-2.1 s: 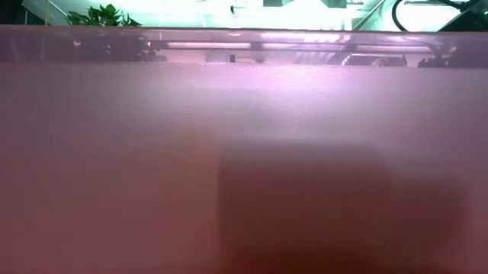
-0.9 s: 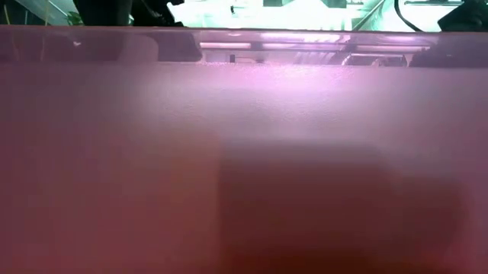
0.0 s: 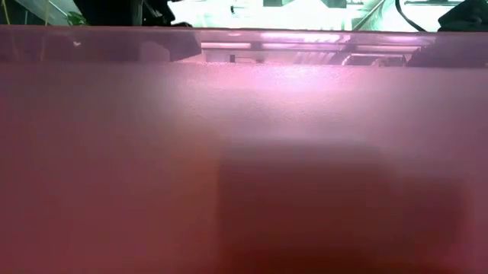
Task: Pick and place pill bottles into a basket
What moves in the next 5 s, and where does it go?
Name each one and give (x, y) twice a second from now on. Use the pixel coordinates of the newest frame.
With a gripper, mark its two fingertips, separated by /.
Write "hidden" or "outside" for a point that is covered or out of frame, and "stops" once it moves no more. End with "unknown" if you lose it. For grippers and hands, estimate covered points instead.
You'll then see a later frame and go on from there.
left gripper: (122, 80)/(175, 72) (97, 96)/(153, 88) (91, 102)/(149, 95) (91, 107)/(149, 99) (107, 78)/(161, 74) outside outside outside (286, 59)/(328, 55) (290, 78)/(322, 74) (291, 94)/(326, 90)

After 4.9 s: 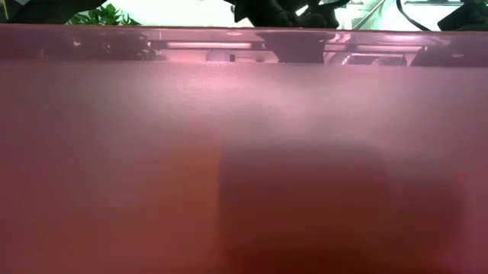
left gripper: (290, 91)/(324, 88) (297, 103)/(335, 99) (304, 107)/(342, 104) (310, 110)/(348, 108) (316, 114)/(355, 113) (318, 98)/(355, 95) (319, 83)/(355, 78) (320, 67)/(355, 61) (326, 21)/(357, 6) outside outside

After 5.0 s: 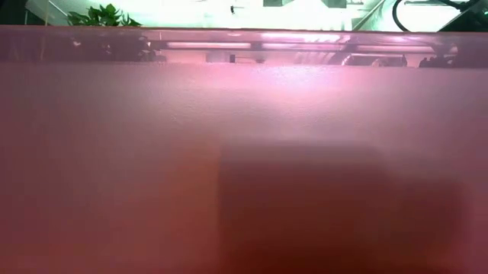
white pill bottle: hidden hidden hidden (206, 17) (201, 23) (192, 34) (183, 45) (185, 64) hidden hidden hidden
left gripper: outside outside outside (172, 23)/(233, 11) (165, 28)/(230, 17) (154, 37)/(226, 26) (142, 46)/(223, 35) (143, 61)/(230, 49) (169, 56)/(233, 56) outside outside

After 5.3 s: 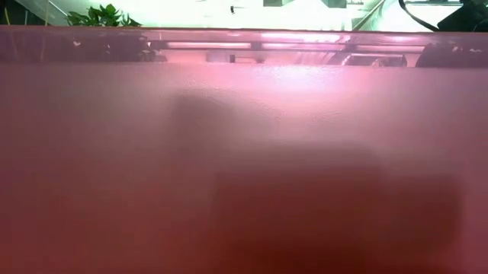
left gripper: outside outside outside (132, 13)/(101, 12) (118, 27)/(84, 25) (95, 39)/(62, 39) (101, 37)/(70, 38) (114, 30)/(82, 34) (99, 49)/(69, 49) outside outside

